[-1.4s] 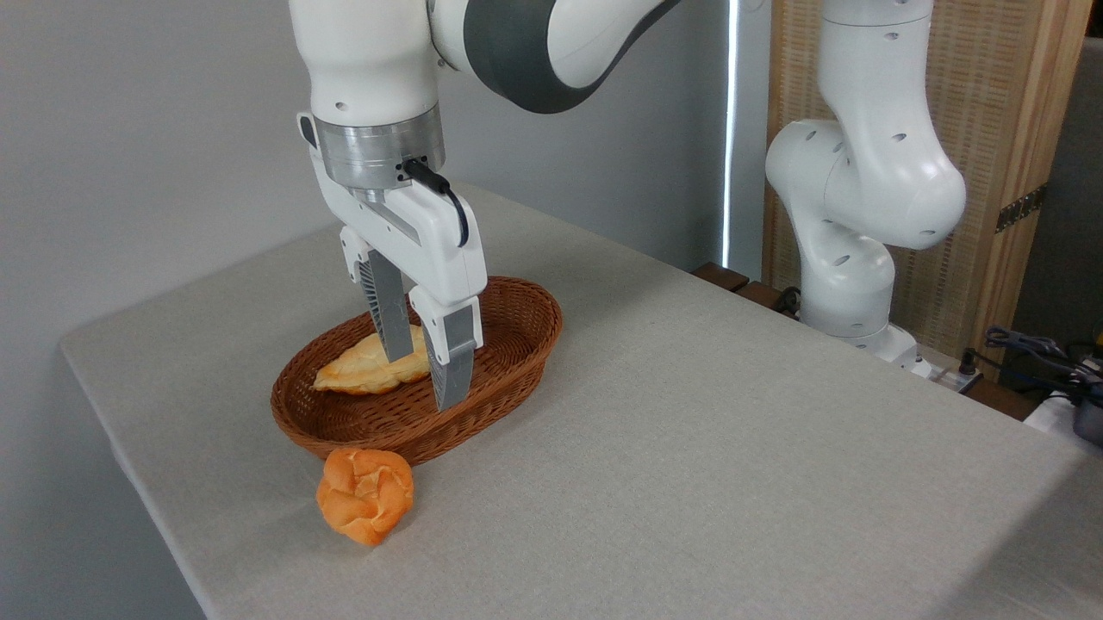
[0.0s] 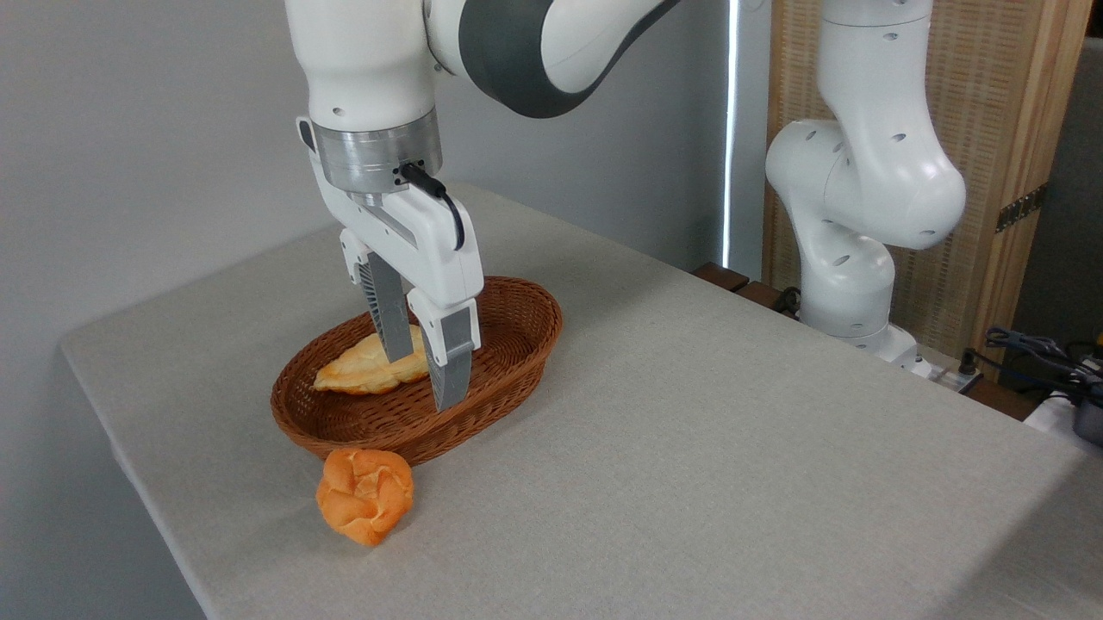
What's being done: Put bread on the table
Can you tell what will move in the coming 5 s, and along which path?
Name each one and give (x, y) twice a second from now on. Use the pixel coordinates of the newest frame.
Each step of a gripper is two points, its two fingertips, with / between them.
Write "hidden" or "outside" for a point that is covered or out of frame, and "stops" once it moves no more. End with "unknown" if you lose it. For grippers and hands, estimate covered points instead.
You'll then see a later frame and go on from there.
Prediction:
long golden bread: (389, 360) (389, 360) (389, 360) (389, 360) (389, 361) (389, 363) (389, 364) (396, 370) (427, 392) (459, 414) (494, 447)
robot gripper: (448, 408)/(398, 358) (417, 371)/(377, 327) (415, 354)/(387, 316) (427, 365)/(405, 328) (430, 377)/(409, 339) (427, 376)/(411, 343) (423, 372)/(411, 347) (428, 371)/(418, 352) (463, 386)/(446, 365) (499, 401)/(474, 378) (537, 423)/(495, 393)

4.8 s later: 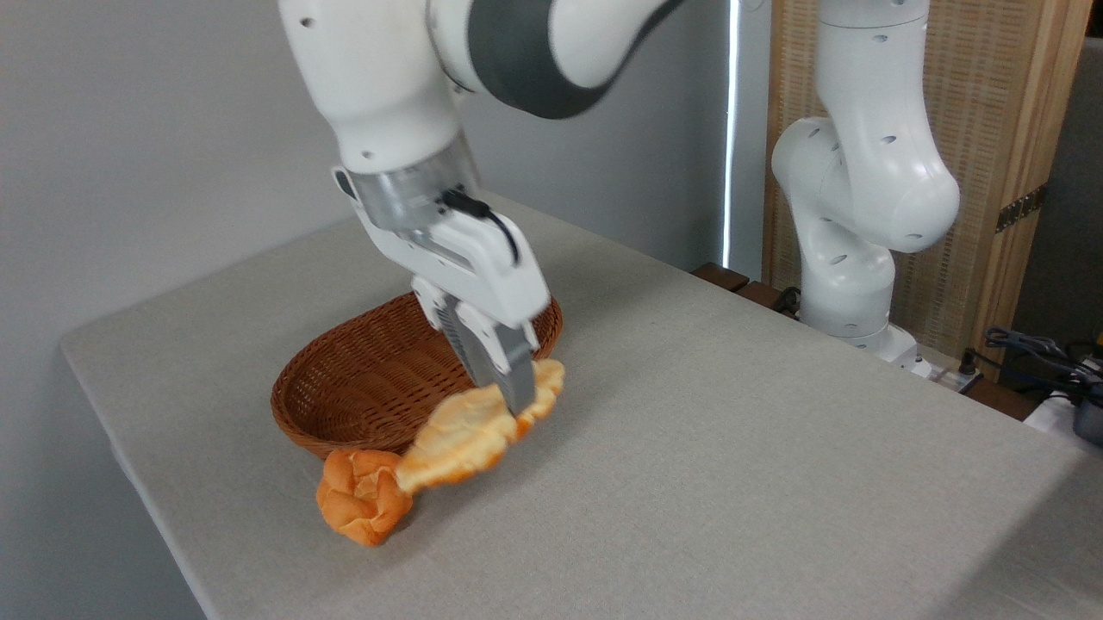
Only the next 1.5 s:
long golden bread: (477, 427) (519, 476) (529, 491) (532, 498)
robot gripper: (521, 410)/(491, 386) (561, 441)/(501, 404) (517, 421)/(457, 379) (452, 387)/(399, 343)

